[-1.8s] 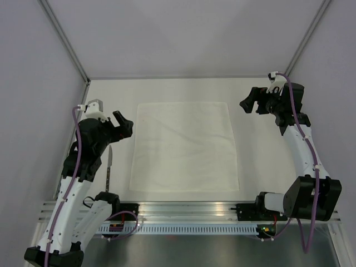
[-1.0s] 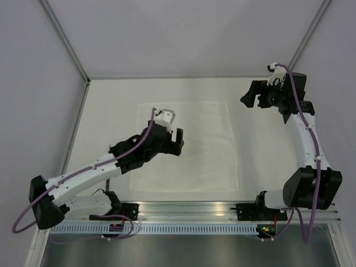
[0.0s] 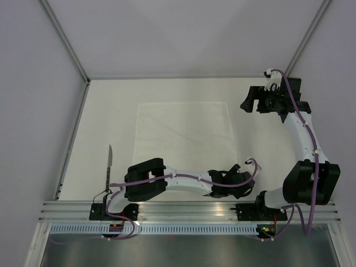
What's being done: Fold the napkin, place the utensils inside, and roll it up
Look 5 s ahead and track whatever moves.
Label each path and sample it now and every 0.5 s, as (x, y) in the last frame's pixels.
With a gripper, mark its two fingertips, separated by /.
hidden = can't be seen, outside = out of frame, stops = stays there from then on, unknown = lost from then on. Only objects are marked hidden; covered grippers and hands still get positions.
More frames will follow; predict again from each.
white cloth napkin: (184, 146) (185, 147) (187, 148) (188, 149) (180, 142) (173, 137) (171, 135) (170, 134) (169, 133) stops
robot's left gripper: (234, 180)/(242, 188) (237, 184)/(241, 189) (240, 188)/(240, 188) (241, 186)/(241, 186) (207, 134)/(207, 134) (176, 116)/(176, 116) (167, 107)/(167, 107) (161, 106)/(161, 106) (158, 102)/(158, 102) (155, 101)/(155, 101) (153, 96)/(153, 96)

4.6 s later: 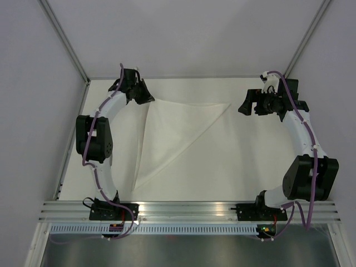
dark-handled table knife: (109, 168) (109, 168) (109, 168) (109, 168) (109, 168) (109, 168) (109, 168) (109, 168) (112, 168) (115, 166) (118, 163)
robot's left gripper: (154, 100)/(154, 100) (152, 97)/(152, 97) (150, 98)/(150, 98) (147, 102)/(147, 102) (139, 105)/(144, 102) (117, 116)/(124, 110) (108, 156)/(116, 150) (101, 165)/(111, 156) (108, 167)/(115, 161) (114, 163)/(117, 159) (112, 159)/(118, 153)
robot's right gripper: (240, 109)/(254, 108) (239, 110)/(254, 109) (239, 110)/(254, 109) (239, 111)/(253, 110) (239, 112)/(253, 111) (235, 114)/(249, 113) (227, 126)/(238, 124) (225, 131)/(235, 129) stops

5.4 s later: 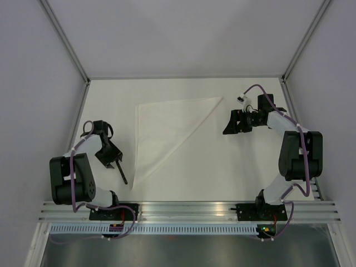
dark-handled table knife: (118, 163) (120, 162) (116, 154) (120, 126) (162, 125) (179, 133) (181, 137) (182, 138) (181, 139) stops
robot's left gripper: (114, 167)/(120, 161) (119, 165)/(123, 163) (118, 156)/(118, 156) (115, 127)/(115, 127) (170, 126)/(170, 126) (180, 137)/(180, 137) (181, 140)/(181, 140) (181, 142)/(181, 142) (180, 143)/(180, 143) (177, 137)/(184, 141) (160, 101)/(170, 102)
robot's right gripper: (224, 132)/(233, 131) (224, 133)/(233, 131) (224, 134)/(234, 132) (225, 122)/(234, 120) (228, 115)/(238, 113) (233, 113)/(245, 110) (233, 115)/(245, 113) (233, 116)/(244, 114) (233, 116)/(244, 114) (233, 116)/(244, 114) (205, 133)/(214, 125)

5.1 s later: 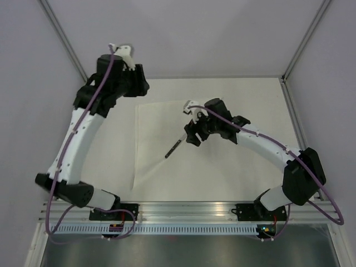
white cloth napkin: (166, 130) (166, 130) (166, 130) (166, 130) (166, 130) (166, 130) (168, 127) (170, 123) (171, 122) stops
robot's left gripper: (138, 87)/(149, 87) (115, 91)/(128, 90) (112, 96)/(125, 95) (113, 98)/(126, 97) (114, 99)/(126, 98) (115, 99)/(127, 98) (116, 99)/(129, 98) (123, 98)/(135, 97) (132, 98)/(143, 97) (147, 113)/(157, 113) (157, 128)/(166, 127)
robot's right gripper: (187, 140)/(194, 129) (149, 185)/(149, 173) (143, 189)/(142, 179) (139, 189)/(138, 181) (138, 184)/(137, 183) (138, 179)/(138, 179) (138, 156)/(138, 156) (157, 139)/(157, 139) (175, 129)/(175, 129) (182, 127)/(182, 127) (187, 130)/(188, 129)

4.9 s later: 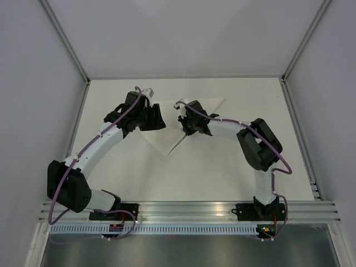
white cloth napkin: (172, 121) (172, 121) (172, 121) (172, 121) (172, 121) (172, 121) (172, 121) (172, 121) (166, 124) (165, 126) (166, 127)
robot's left gripper: (156, 127)/(165, 126) (163, 130)/(171, 129) (165, 131)/(174, 130) (176, 127)/(183, 126) (185, 127)/(192, 126) (191, 125)/(193, 124) (192, 124)/(195, 124) (178, 98)/(183, 97) (154, 107)/(159, 105) (150, 118)/(155, 116) (150, 129)/(155, 126)
robot's right gripper: (185, 130)/(185, 129) (195, 126)/(199, 125) (216, 100)/(225, 100) (218, 100)/(226, 103) (217, 100)/(222, 102) (220, 100)/(222, 102) (221, 101)/(222, 102) (220, 93)/(220, 93) (176, 123)/(176, 123) (170, 143)/(170, 143) (169, 149)/(169, 149)

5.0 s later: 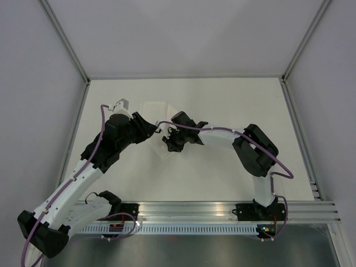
white cloth napkin: (166, 127) (166, 128) (166, 128) (166, 128) (167, 128) (168, 128) (173, 126) (177, 125) stops
robot's left gripper: (150, 129)/(156, 126) (150, 130)/(157, 127) (147, 125)/(150, 122) (139, 128)/(139, 128) (137, 138)/(137, 138) (140, 132)/(140, 132) (150, 121)/(150, 121) (162, 115)/(162, 115) (148, 114)/(154, 111) (132, 87)/(141, 83) (126, 88)/(136, 85)
robot's right gripper: (169, 150)/(169, 149) (163, 152)/(164, 150) (173, 128)/(175, 125) (199, 114)/(201, 113) (199, 118)/(201, 116) (193, 124)/(195, 122) (196, 133)/(198, 131) (200, 140)/(202, 138) (209, 136)/(213, 132) (181, 146)/(185, 135) (175, 153)/(177, 140)

